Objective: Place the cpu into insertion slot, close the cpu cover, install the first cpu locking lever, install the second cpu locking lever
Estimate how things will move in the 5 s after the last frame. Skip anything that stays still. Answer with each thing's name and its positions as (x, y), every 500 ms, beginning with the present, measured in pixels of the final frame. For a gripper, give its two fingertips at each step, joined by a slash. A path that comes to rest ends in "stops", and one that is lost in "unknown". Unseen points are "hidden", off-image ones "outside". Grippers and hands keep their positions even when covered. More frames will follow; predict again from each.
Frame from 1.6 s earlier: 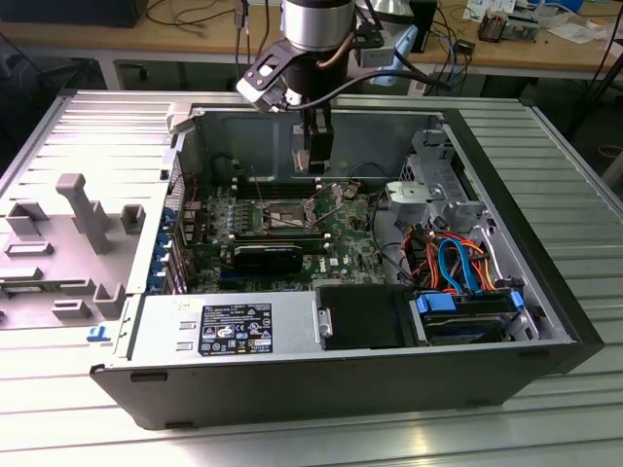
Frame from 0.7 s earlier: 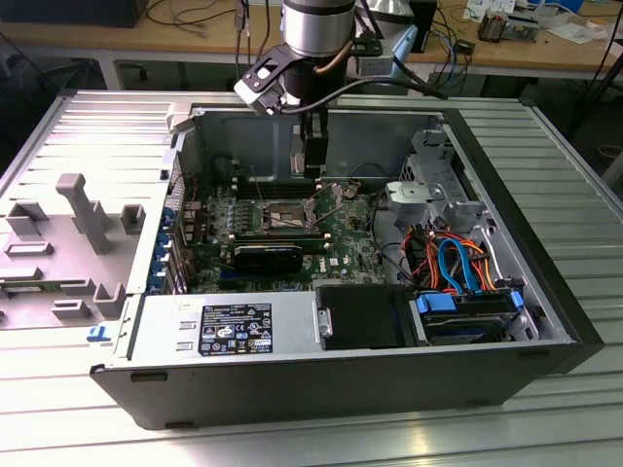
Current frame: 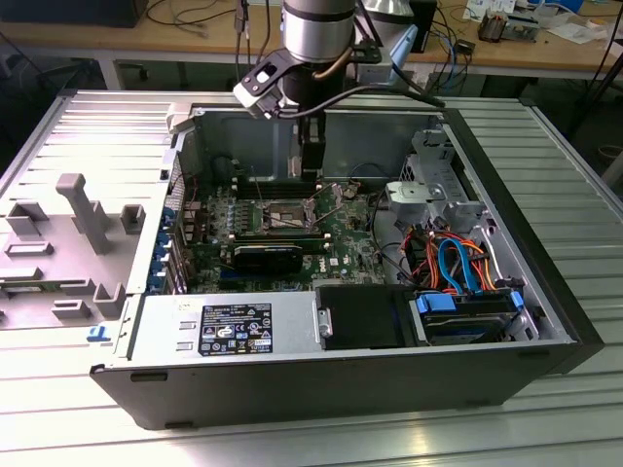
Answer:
square silver CPU: (306, 168) (304, 172) (303, 175) (302, 178) (301, 181) (301, 183) (301, 184) (301, 184) (300, 186) (297, 188) (293, 190)
gripper: (308, 180)/(307, 160) (306, 183)/(305, 163) (306, 187)/(305, 167) (305, 189)/(305, 169) (304, 192)/(303, 173) (303, 194)/(303, 174) (303, 195)/(303, 175) (303, 195)/(303, 175) (303, 196)/(302, 176) (297, 199)/(296, 179) (295, 201)/(294, 181)

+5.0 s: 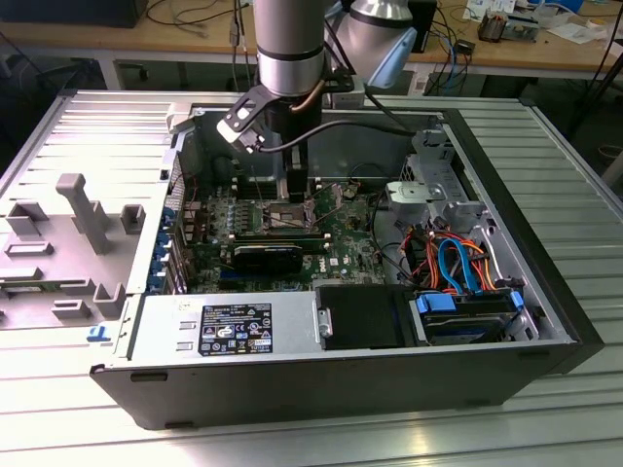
gripper: (295, 201)/(294, 181) (299, 201)/(297, 181) (299, 201)/(297, 181) (300, 201)/(297, 182) (300, 202)/(297, 182) (300, 202)/(298, 182) (300, 202)/(298, 182) (299, 203)/(297, 183) (297, 207)/(295, 187) (297, 211)/(295, 191) (297, 213)/(295, 194)

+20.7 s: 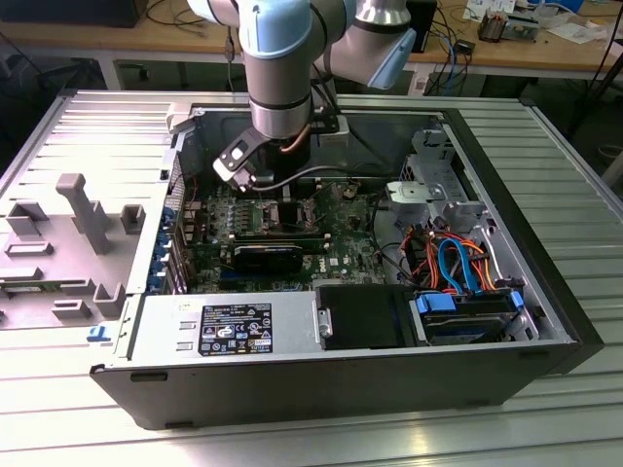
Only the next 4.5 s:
gripper: (289, 227)/(287, 205) (288, 220)/(287, 203) (286, 206)/(286, 206) (286, 206)/(286, 206) (286, 206)/(286, 206) (286, 205)/(286, 205) (286, 201)/(286, 200) stops

